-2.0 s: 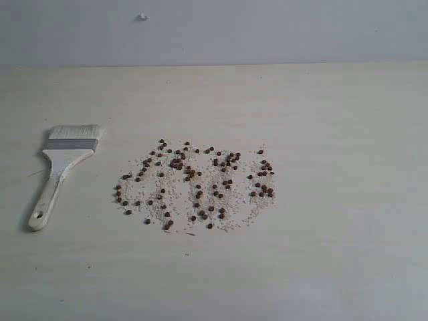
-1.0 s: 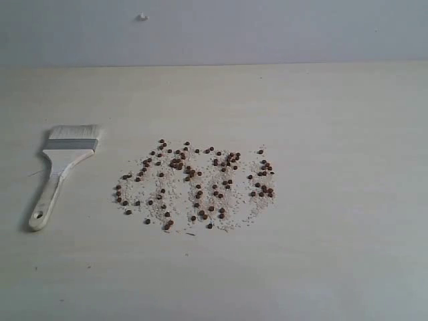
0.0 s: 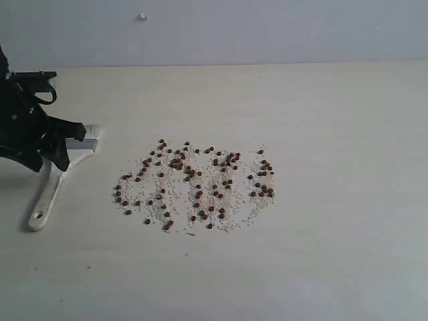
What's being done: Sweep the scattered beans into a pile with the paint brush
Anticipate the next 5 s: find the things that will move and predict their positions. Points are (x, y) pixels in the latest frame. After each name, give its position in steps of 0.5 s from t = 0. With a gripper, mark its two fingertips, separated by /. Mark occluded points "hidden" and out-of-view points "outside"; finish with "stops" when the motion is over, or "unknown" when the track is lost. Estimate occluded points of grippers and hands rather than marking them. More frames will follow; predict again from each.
white paint brush: (63, 166) (63, 166) (63, 166) (63, 166) (62, 166) (61, 166) (60, 163) (56, 145) (47, 114) (53, 87) (71, 82)
robot's left gripper: (41, 167)/(67, 166) (43, 174)/(70, 173) (42, 172)/(70, 171) (43, 176)/(70, 175) (45, 174)/(71, 174) (46, 174)/(72, 174) (48, 173)/(69, 174) (39, 148)/(61, 150) (30, 124)/(52, 128) (15, 90)/(39, 95) (49, 96)/(67, 102)

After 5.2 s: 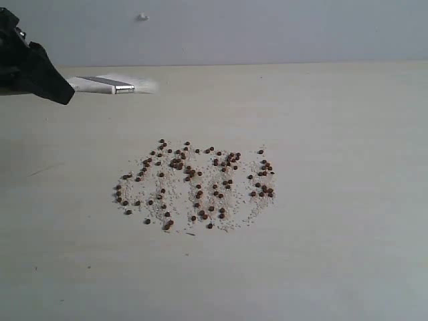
white paint brush: (79, 86) (90, 86) (91, 86) (117, 90) (157, 85) (163, 86) (163, 86) (163, 86) (163, 84) stops
robot's left gripper: (55, 95)/(72, 101) (68, 96)/(83, 102) (68, 96)/(83, 102) (91, 93)/(106, 97) (156, 96)/(168, 104) (158, 90)/(170, 98) (158, 90)/(170, 98) (159, 90)/(170, 98) (159, 90)/(170, 98) (161, 88)/(171, 96) (155, 76)/(179, 98)
robot's right gripper: outside outside outside (357, 49)/(357, 49) (252, 127)/(263, 85) (217, 122)/(230, 76) (203, 117)/(216, 73) (206, 108)/(219, 67) (196, 100)/(209, 67) (198, 92)/(203, 79) (199, 95)/(203, 83)

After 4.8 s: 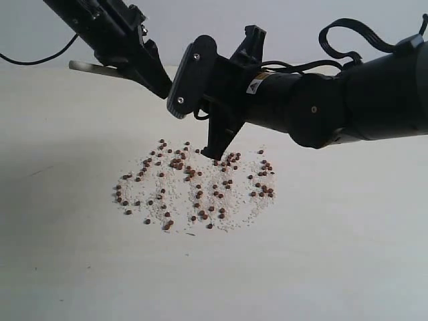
white paint brush: (165, 83) (168, 78) (192, 62) (257, 34) (279, 21) (295, 36) (280, 31) (268, 52) (260, 66) (238, 64) (232, 53)
robot's left gripper: (161, 88)/(171, 96) (140, 52)/(165, 83) outside/(142, 20) outside (112, 42)/(123, 48) (132, 47)/(142, 58) (136, 54)/(145, 71) (152, 64)/(159, 90) (186, 74)/(199, 92) (196, 78)/(209, 100) (196, 78)/(211, 99)
robot's right gripper: (199, 93)/(203, 80) (200, 95)/(204, 85) (207, 82)/(213, 73) (267, 44)/(276, 38) (270, 16)/(281, 9) (305, 65)/(312, 56) (277, 30)/(281, 27) (264, 55)/(267, 53) (257, 76)/(260, 72) (232, 73)/(235, 70) (231, 63)/(234, 59)

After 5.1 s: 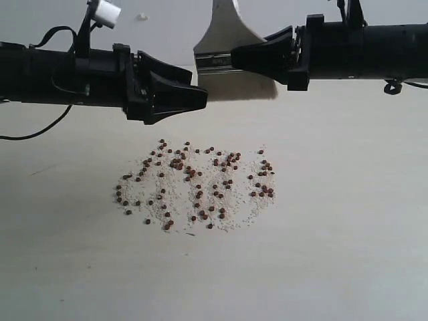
white paint brush: (232, 50) (226, 56) (219, 63) (219, 65) (215, 69) (211, 74) (219, 84) (230, 90) stops
robot's left gripper: (196, 80)/(211, 100) (206, 80)/(218, 98) (214, 77)/(224, 90) (218, 82)/(221, 87) (218, 82)/(220, 86) (208, 78)/(210, 82) (210, 109)/(211, 114) (227, 120)/(227, 126) stops
robot's right gripper: (230, 59)/(233, 55) (217, 69)/(220, 65) (217, 69)/(220, 65) (218, 70)/(220, 66) (211, 64)/(225, 52) (248, 17)/(264, 8) (235, 14)/outside (228, 19)/(244, 1) (205, 4)/outside (207, 11)/(214, 8) (208, 11)/(210, 9)

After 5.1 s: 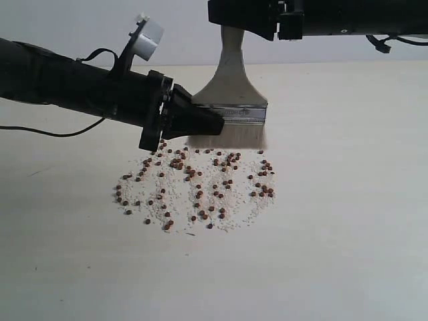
white paint brush: (229, 92) (238, 87) (263, 72) (330, 65) (391, 83) (398, 92) (400, 93) (407, 114) (414, 132) (415, 133) (397, 144)
robot's left gripper: (226, 123)/(226, 129) (225, 111)/(230, 132) (187, 107)/(193, 117) (177, 111)/(177, 111) (58, 73)/(58, 73) outside outside outside stops
robot's right gripper: (208, 11)/(210, 9) (209, 11)/(212, 9) outside outside outside outside outside (422, 32)/outside outside outside outside

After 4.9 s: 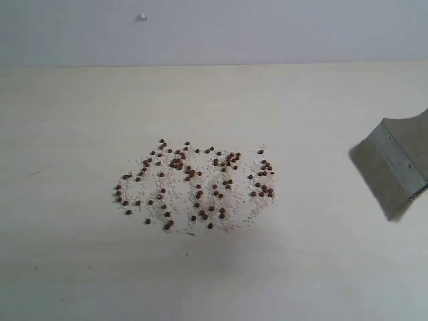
white paint brush: (407, 146) (354, 135) (301, 124) (247, 114) (158, 129) (109, 142) (124, 149) (138, 157) (133, 138) (124, 126) (116, 119)
robot's right gripper: outside (403, 44)/(409, 46) (393, 32)/(401, 33) (257, 37)/(265, 38) (146, 53)/(156, 54) (105, 86)/(114, 88) (124, 111)/(133, 112) (148, 106)/(157, 105) (140, 79)/(149, 77) (151, 58)/(159, 61) (137, 72)/(144, 75)

